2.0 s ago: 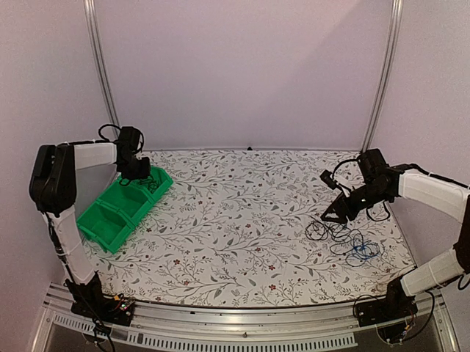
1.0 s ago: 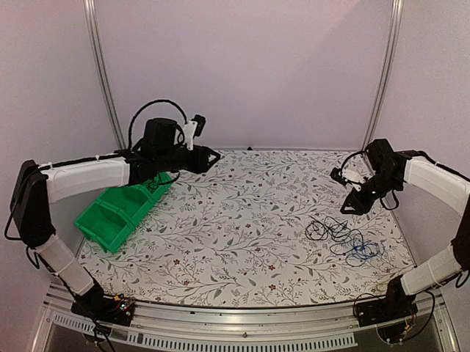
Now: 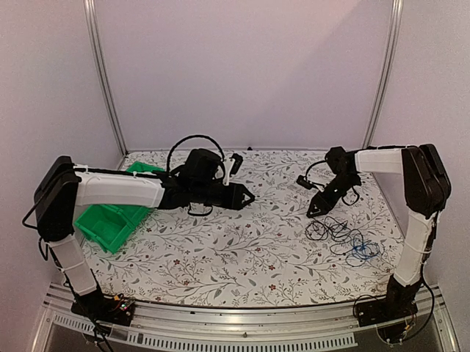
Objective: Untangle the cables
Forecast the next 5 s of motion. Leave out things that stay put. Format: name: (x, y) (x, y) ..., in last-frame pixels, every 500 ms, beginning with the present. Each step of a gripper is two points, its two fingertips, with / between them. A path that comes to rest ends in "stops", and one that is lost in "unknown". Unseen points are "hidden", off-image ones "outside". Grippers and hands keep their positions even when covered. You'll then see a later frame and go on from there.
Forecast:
thin black cable: (316, 230) (316, 231) (308, 201) (312, 189) (316, 194) (311, 196) (308, 187) (288, 162) (232, 132) (192, 140) (166, 148)
robot's left gripper: (244, 197)/(254, 199) (244, 197)/(254, 198) (276, 192)/(286, 197) (309, 187)/(318, 194) (306, 199)/(312, 203) (293, 219)/(294, 219) (281, 223)/(282, 223) (272, 186)/(272, 186) (228, 129)/(229, 129) (184, 122)/(185, 122) (157, 124)/(158, 124)
robot's right gripper: (309, 216)/(313, 211) (310, 218)/(311, 217) (315, 175)/(315, 175) (318, 162)/(318, 162) (318, 164)/(318, 164) (328, 136)/(328, 136) (354, 103)/(354, 103) (339, 145)/(343, 142) (332, 191)/(337, 189) (333, 212)/(338, 210) (334, 212)/(339, 210)

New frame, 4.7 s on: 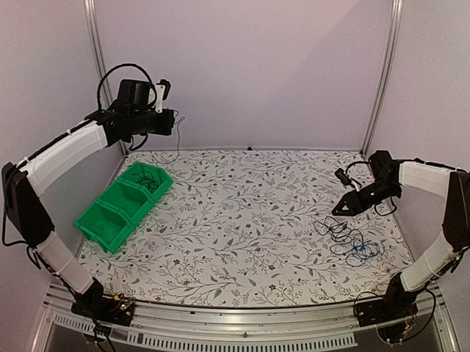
thin black cable: (176, 141) (159, 153) (149, 164) (146, 173) (148, 179) stops
robot's left gripper: (172, 121)/(173, 121) (148, 129)/(149, 129) (137, 146)/(138, 146) (140, 162)/(140, 162) (135, 180)/(136, 179) (142, 175)/(143, 175) (142, 179)/(144, 179) (133, 173)/(141, 172) (124, 158)/(135, 156) (154, 155)/(165, 154) (245, 188)/(254, 191)
robot's right gripper: (334, 213)/(339, 211) (333, 212)/(339, 210) (334, 214)/(339, 212) (334, 214)/(340, 212) (334, 214)/(340, 212) (334, 214)/(340, 212) (335, 214)/(341, 212) (335, 214)/(341, 212) (336, 211)/(342, 208) (341, 208)/(346, 204) (341, 218)/(346, 212)

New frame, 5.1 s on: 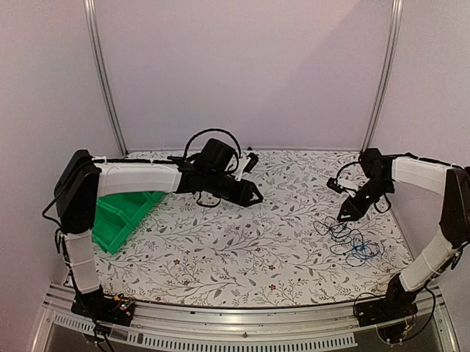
thin dark cable: (336, 230) (336, 230) (336, 230) (336, 230) (334, 230) (333, 230) (333, 230) (333, 230) (318, 219) (296, 203) (292, 176)
thin dark cable: (344, 238) (344, 238) (344, 238) (344, 238) (343, 238) (341, 238) (341, 238) (341, 238) (323, 230) (297, 220) (285, 223)
thin blue cable: (363, 252) (363, 252) (363, 252) (363, 252) (363, 252) (363, 252) (363, 252) (363, 252) (360, 250) (354, 247) (354, 246)
robot's left gripper: (252, 197)/(262, 200) (252, 200)/(262, 203) (249, 200)/(259, 203) (254, 190)/(264, 193) (248, 192)/(261, 194) (254, 194)/(266, 199) (271, 192)/(282, 201) (263, 199)/(274, 209) (257, 198)/(270, 207) (264, 182)/(278, 192) (277, 179)/(289, 188)
robot's right gripper: (338, 220)/(343, 214) (327, 235)/(330, 227) (317, 229)/(317, 229) (320, 209)/(323, 201) (320, 241)/(325, 233) (313, 221)/(313, 221) (314, 215)/(318, 206) (312, 236)/(318, 229) (301, 210)/(301, 210) (289, 179)/(289, 179) (282, 174)/(282, 174)

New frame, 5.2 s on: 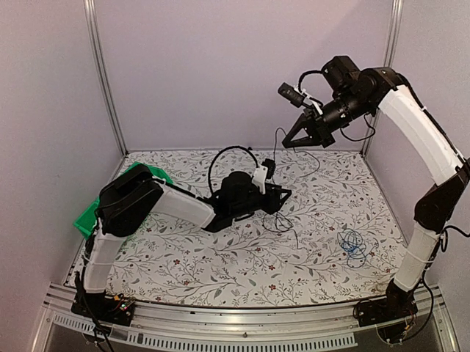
thin dark cable: (292, 160) (327, 87) (323, 124) (300, 152) (290, 162) (297, 172) (284, 174) (222, 177) (159, 175) (134, 182) (128, 190)
robot's left gripper: (280, 187)/(289, 191) (274, 205)/(279, 207) (263, 187)/(272, 190) (247, 165)/(258, 168) (268, 146)/(279, 154) (280, 148)/(287, 155) (280, 154)/(280, 154) (210, 151)/(210, 152) (148, 159)/(149, 159) (118, 170)/(119, 170) (107, 179)/(108, 179)
robot's right gripper: (285, 145)/(285, 145) (318, 44)/(318, 44) (299, 106)/(299, 105) (291, 130)/(291, 130) (286, 140)/(286, 140) (285, 145)/(285, 145) (286, 154)/(286, 147) (303, 202)/(305, 191) (307, 212)/(310, 200) (308, 214)/(311, 202) (309, 216)/(312, 203)

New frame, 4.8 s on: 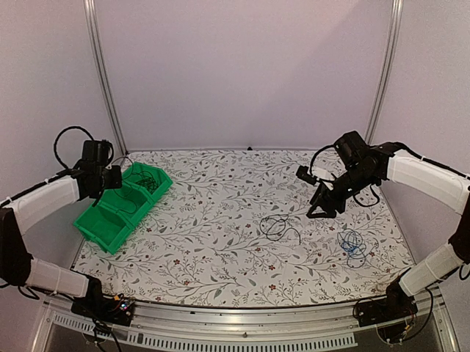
thin dark cable: (128, 187) (128, 192) (128, 197) (125, 200) (124, 203) stops
thin dark cable: (278, 228) (278, 228) (278, 228) (278, 228) (278, 228) (278, 228) (278, 228) (279, 228) (280, 229) (277, 209) (276, 211)
robot's left gripper: (110, 176)/(111, 176) (111, 185)/(112, 185) (114, 197)/(115, 197) (115, 202)/(116, 202) (116, 205)/(120, 204) (102, 188)/(112, 184) (168, 152)/(177, 152) (211, 176)/(220, 178) (207, 177)/(217, 177) (224, 182)/(236, 187) (242, 202)/(252, 206)
robot's right gripper: (308, 216)/(312, 204) (309, 216)/(313, 203) (310, 220)/(314, 207) (310, 221)/(314, 208) (313, 221)/(317, 208) (313, 220)/(317, 207) (309, 216)/(312, 206) (305, 247)/(305, 234) (297, 249)/(296, 244) (283, 184)/(283, 183) (281, 179)/(281, 178)

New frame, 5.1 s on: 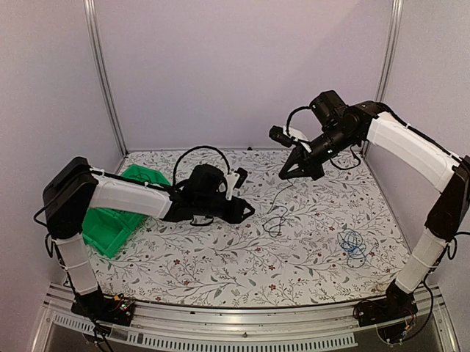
thin dark cable: (277, 214) (277, 211) (277, 196) (278, 173) (279, 144) (265, 134) (254, 166) (191, 165) (128, 165) (115, 151) (100, 150)
robot's left gripper: (245, 208)/(254, 212) (258, 224)/(267, 226) (263, 224)/(272, 225) (271, 222)/(272, 222) (244, 224)/(245, 224) (211, 218)/(212, 218) (187, 162)/(188, 162) (113, 125)/(114, 125) (89, 108)/(89, 107) (78, 89)/(78, 89) (73, 95)/(74, 94)
robot's right gripper: (281, 177)/(281, 177) (281, 172)/(281, 172) (281, 152)/(281, 152) (279, 148)/(279, 147) (315, 34)/(315, 33) (331, 18)/(331, 18) (300, 123)/(300, 123) (277, 168)/(278, 155) (277, 176)/(278, 162) (280, 178)/(282, 164) (282, 182)/(284, 167)

